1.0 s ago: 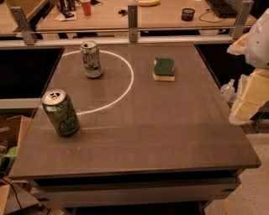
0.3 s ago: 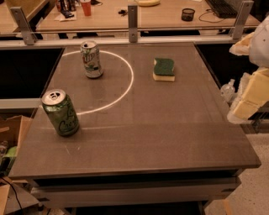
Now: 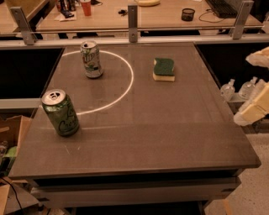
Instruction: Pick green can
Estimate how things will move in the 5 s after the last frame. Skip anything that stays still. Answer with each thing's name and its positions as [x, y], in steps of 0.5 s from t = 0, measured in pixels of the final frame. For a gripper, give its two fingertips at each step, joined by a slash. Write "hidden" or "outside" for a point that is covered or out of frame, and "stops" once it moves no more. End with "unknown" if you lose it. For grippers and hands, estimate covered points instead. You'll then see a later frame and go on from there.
white gripper with yellow fingers: [247, 58]/[236, 121] [252, 69]/[238, 124] [241, 73]/[235, 126] [240, 72]/[233, 125] [226, 80]/[217, 136] [206, 91]/[194, 149] [184, 98]/[172, 153] [166, 93]/[153, 144] [160, 91]/[147, 142] [147, 83]/[131, 138] [134, 76]/[115, 134]

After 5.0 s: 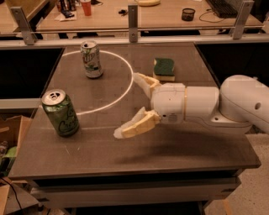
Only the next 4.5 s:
green LaCroix can: [61, 113] [61, 113] [61, 113] [61, 113] [61, 113] [60, 115] [56, 120] [52, 125] [53, 126] [63, 100]
white gripper with yellow fingers: [134, 76]/[115, 134] [111, 75]/[95, 136] [92, 77]/[77, 139] [77, 80]/[63, 143] [66, 85]/[54, 148] [58, 92]/[47, 152] [56, 101]/[45, 147] [54, 109]/[42, 143] [55, 110]/[44, 139] [67, 87]/[55, 114]

